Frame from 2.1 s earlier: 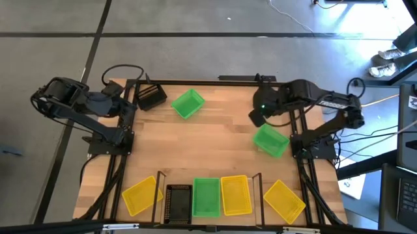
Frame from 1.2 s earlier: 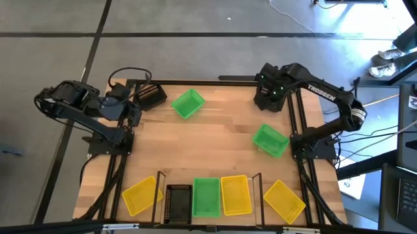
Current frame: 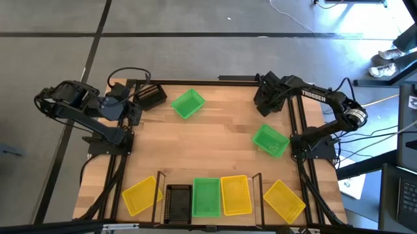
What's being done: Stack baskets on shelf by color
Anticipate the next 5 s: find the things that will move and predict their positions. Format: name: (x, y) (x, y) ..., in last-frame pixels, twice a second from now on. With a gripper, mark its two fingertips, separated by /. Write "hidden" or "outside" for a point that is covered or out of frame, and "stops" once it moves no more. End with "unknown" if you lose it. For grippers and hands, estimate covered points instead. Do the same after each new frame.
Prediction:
black plastic basket: (270, 99) (270, 99) (270, 98) (267, 93) (254, 93) (232, 106) (211, 118) (211, 106) (211, 101) stops
robot's left gripper: (141, 108)/(143, 109) (141, 108)/(143, 109) (141, 108)/(143, 109) (141, 107)/(143, 108) (141, 106)/(143, 108) (141, 106)/(143, 108) (144, 104)/(146, 107) (164, 96)/(166, 99) (178, 99)/(179, 102) (185, 99)/(186, 103) (193, 95)/(194, 98)
robot's right gripper: (267, 108)/(270, 106) (267, 109)/(270, 107) (269, 110)/(269, 110) (269, 102)/(269, 102) (251, 103)/(251, 103) (229, 128)/(229, 128) (220, 124)/(220, 124) (219, 110)/(219, 110) (221, 103)/(221, 103) stops

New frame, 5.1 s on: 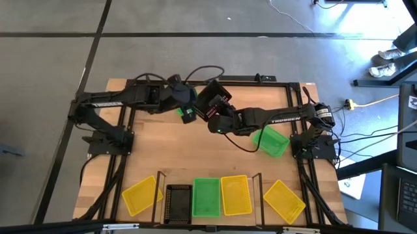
black plastic basket: (211, 101) (212, 100) (211, 99) (211, 99) (211, 99) (210, 99) (208, 101) (205, 103) (195, 105) (185, 108) (180, 120)
robot's left gripper: (195, 94)/(196, 97) (196, 92)/(197, 95) (196, 92)/(197, 96) (197, 91)/(198, 94) (198, 90)/(200, 94) (199, 92)/(199, 92) (194, 97)/(194, 97) (188, 97)/(188, 97) (178, 93)/(178, 93) (172, 98)/(172, 98) (164, 114)/(164, 114)
robot's right gripper: (220, 102)/(220, 102) (220, 101)/(220, 101) (220, 101)/(220, 101) (220, 101)/(220, 101) (219, 101)/(219, 101) (218, 101)/(218, 101) (217, 102)/(215, 100) (219, 97)/(218, 96) (215, 100)/(213, 98) (215, 98)/(214, 96) (224, 89)/(225, 86)

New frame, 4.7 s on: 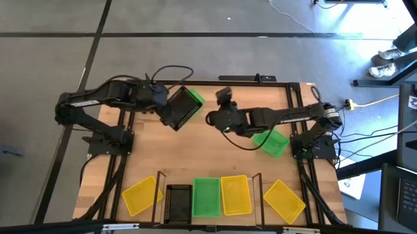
black plastic basket: (181, 109) (180, 128) (180, 149) (181, 175) (180, 189) (179, 192) (178, 195) (178, 198) (178, 201) stops
robot's left gripper: (169, 104)/(169, 104) (163, 120)/(163, 120) (169, 151)/(169, 151) (168, 181)/(168, 181) (169, 197)/(169, 197) (166, 205)/(166, 205) (163, 201)/(163, 201) (167, 200)/(169, 200) (167, 203)/(169, 204) (169, 178)/(171, 179) (166, 148)/(168, 149)
robot's right gripper: (219, 94)/(218, 92) (224, 91)/(225, 87) (227, 96)/(228, 92) (227, 118)/(226, 114) (235, 138)/(233, 135) (236, 138)/(233, 135) (236, 138)/(233, 135) (235, 138)/(233, 135) (234, 136)/(232, 132) (234, 129)/(232, 126) (250, 116)/(251, 114)

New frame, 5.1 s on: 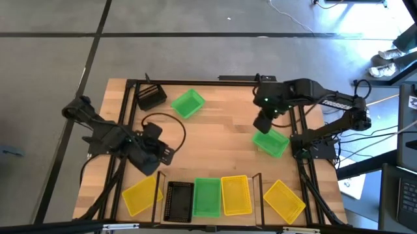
green plastic basket: (271, 140) (271, 140) (271, 140) (271, 140) (271, 140) (270, 140) (269, 138) (256, 131) (236, 120) (225, 134) (216, 155)
robot's left gripper: (166, 145)/(168, 147) (169, 137)/(171, 139) (171, 132)/(172, 133) (172, 134)/(174, 135) (172, 134)/(174, 135) (172, 134)/(174, 135) (172, 134)/(174, 135) (172, 134)/(174, 135) (172, 133)/(174, 135) (173, 130)/(174, 132) (172, 130)/(173, 132)
robot's right gripper: (258, 119)/(259, 117) (265, 138)/(266, 136) (259, 143)/(261, 141) (258, 143)/(259, 141) (257, 142)/(259, 141) (257, 144)/(258, 142) (253, 144)/(254, 142) (247, 133)/(247, 133) (231, 134)/(231, 134) (228, 146)/(228, 146) (222, 166)/(222, 166)

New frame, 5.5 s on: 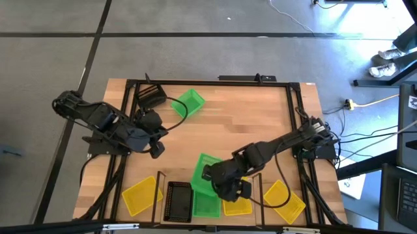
green plastic basket: (208, 175) (207, 186) (208, 187) (207, 191) (209, 198) stops
robot's left gripper: (167, 131)/(168, 133) (166, 132)/(167, 134) (166, 132)/(167, 135) (166, 132)/(167, 135) (167, 132)/(167, 135) (167, 132)/(168, 135) (166, 137)/(166, 140) (165, 145)/(165, 147) stops
robot's right gripper: (217, 193)/(217, 193) (217, 204)/(217, 204) (219, 205)/(219, 205) (219, 204)/(216, 203) (212, 198)/(209, 196) (208, 175)/(207, 173) (211, 177)/(209, 174) (211, 178)/(210, 175) stops

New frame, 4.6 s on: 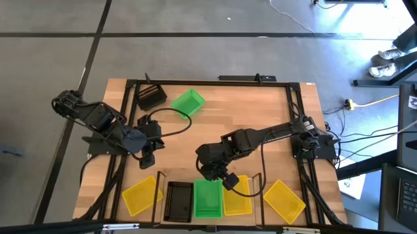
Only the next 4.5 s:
robot's left gripper: (164, 144)/(165, 147) (164, 145)/(165, 147) (164, 145)/(164, 148) (165, 143)/(165, 146) (165, 138)/(165, 141) (160, 124)/(161, 127) (157, 111)/(158, 114) (141, 96)/(143, 97) (145, 102)/(147, 102) (154, 102)/(155, 103)
robot's right gripper: (208, 178)/(207, 176) (208, 180)/(206, 178) (206, 183)/(204, 181) (205, 173)/(204, 171) (210, 158)/(208, 155) (222, 145)/(221, 142) (241, 133)/(240, 130) (244, 107)/(244, 104) (244, 104)/(244, 101) (247, 103)/(246, 100)

